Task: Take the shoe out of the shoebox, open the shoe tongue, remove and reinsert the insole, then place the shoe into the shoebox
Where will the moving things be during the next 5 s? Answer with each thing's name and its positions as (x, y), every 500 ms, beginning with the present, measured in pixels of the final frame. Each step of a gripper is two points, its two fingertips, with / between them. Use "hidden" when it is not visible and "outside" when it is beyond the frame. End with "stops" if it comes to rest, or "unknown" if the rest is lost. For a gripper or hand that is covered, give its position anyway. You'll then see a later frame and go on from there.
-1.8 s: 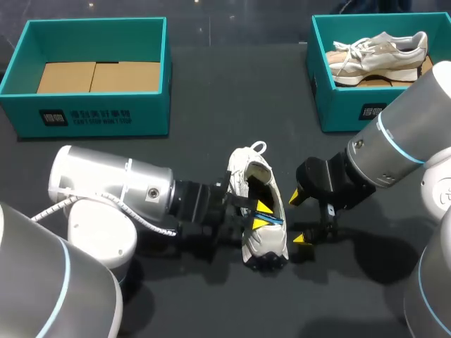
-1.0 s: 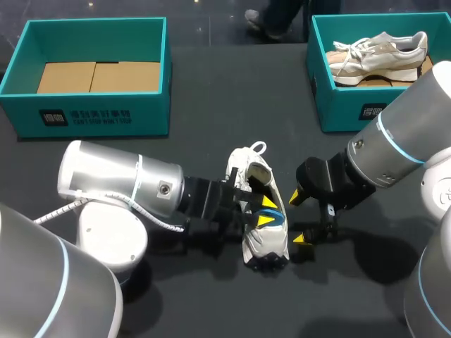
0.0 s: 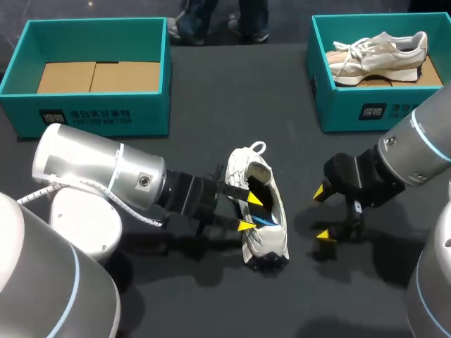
robot's left gripper: (259, 208)/(254, 225) (241, 206)/(234, 223) (214, 202)/(206, 219) (183, 196)/(183, 196) (178, 192)/(178, 192) (194, 180)/(194, 180) (202, 174)/(202, 174) (212, 177)/(212, 177) (228, 180)/(228, 180) (234, 189)/(234, 189) (244, 201)/(244, 201)
robot's right gripper: (320, 239)/(317, 205) (347, 236)/(342, 201) (359, 233)/(353, 198) stops

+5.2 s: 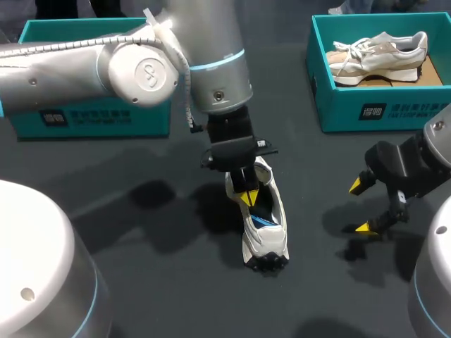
robot's left gripper: (251, 204)/(250, 204) (251, 213)/(251, 213) (255, 223)/(255, 223) (261, 221)/(261, 221) (254, 226)/(254, 226) (266, 224)/(266, 224) (252, 221)/(252, 221) (255, 231)/(255, 231) (262, 228)/(262, 228) (248, 236)/(248, 236) (263, 229)/(263, 229)

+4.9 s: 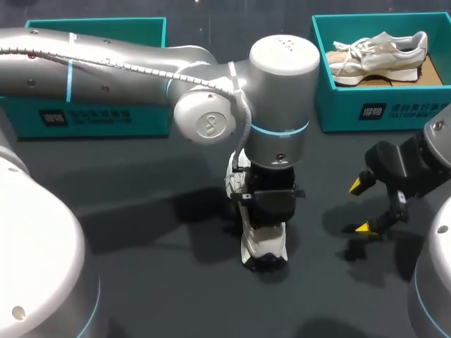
robot's left gripper: (264, 232)/(264, 232) (252, 228)/(252, 228) (252, 240)/(252, 240) (266, 232)/(265, 232) (250, 234)/(250, 234) (262, 224)/(262, 224) (258, 212)/(258, 212) (268, 210)/(258, 212) (273, 206)/(255, 208) (277, 202)/(257, 205) (276, 199)/(246, 204)

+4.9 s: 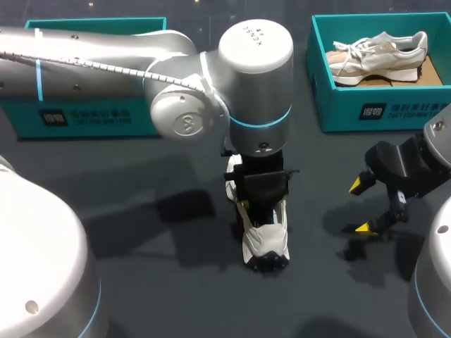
robot's left gripper: (274, 200)/(250, 204) (277, 189)/(243, 195) (275, 170)/(242, 176) (262, 154)/(244, 157) (262, 156)/(252, 157) (262, 184)/(255, 185) (263, 191)/(255, 192) (269, 207)/(260, 209) (267, 197)/(232, 209) (274, 196)/(237, 218) (268, 191)/(246, 223)

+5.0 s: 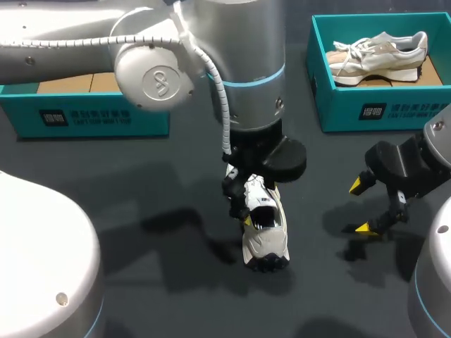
white and black sneaker: (257, 207) (257, 207) (257, 207) (257, 207) (257, 207) (257, 207) (257, 207) (257, 206) (259, 196) (257, 180) (235, 128)
robot's left gripper: (268, 191)/(246, 223) (265, 195)/(257, 232) (266, 197)/(264, 237) (274, 214)/(276, 252) (272, 231)/(274, 265) (271, 243)/(273, 268) (268, 238)/(271, 263) (269, 241)/(273, 265) (270, 252)/(271, 258) (269, 243)/(270, 249) (245, 180)/(245, 186)

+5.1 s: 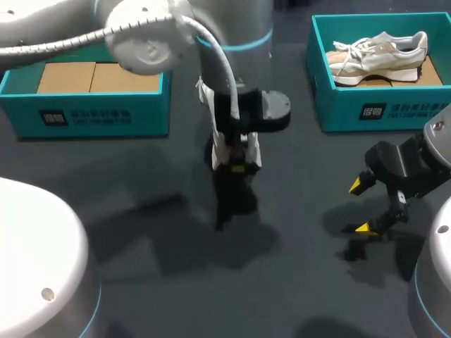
white and black sneaker: (230, 116) (181, 51) (171, 42) (111, 15) (69, 4) (64, 4) (58, 5) (59, 8) (69, 17) (74, 25) (73, 35)
robot's left gripper: (238, 164)/(238, 169) (180, 90)/(179, 94) (167, 75)/(166, 79) (109, 50)/(109, 53) (60, 28)/(59, 31) (39, 28)/(37, 31) (17, 23)/(12, 26) (12, 24)/(7, 26) (1, 16)/outside (11, 33)/(5, 32) (11, 34)/(5, 33)

